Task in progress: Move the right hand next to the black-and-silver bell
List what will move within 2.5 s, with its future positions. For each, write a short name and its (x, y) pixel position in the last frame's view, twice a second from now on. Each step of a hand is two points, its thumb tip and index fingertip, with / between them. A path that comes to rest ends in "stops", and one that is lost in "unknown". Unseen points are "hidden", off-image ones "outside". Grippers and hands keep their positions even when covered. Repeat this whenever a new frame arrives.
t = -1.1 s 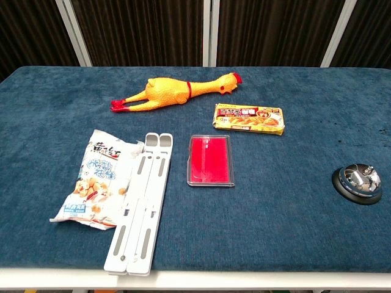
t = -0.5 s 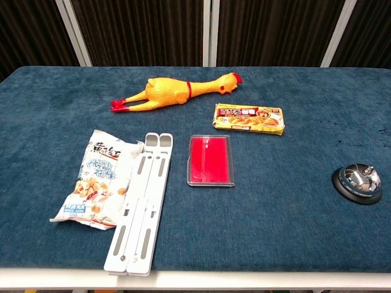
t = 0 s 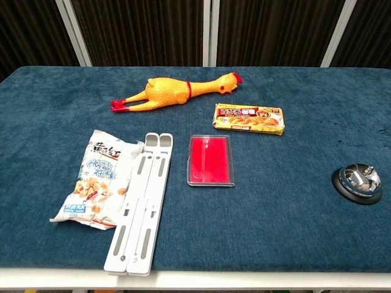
right hand: outside outside (390, 183)/(379, 157) (390, 190)/(371, 166) (390, 189)/(373, 164) (390, 186)/(372, 161)

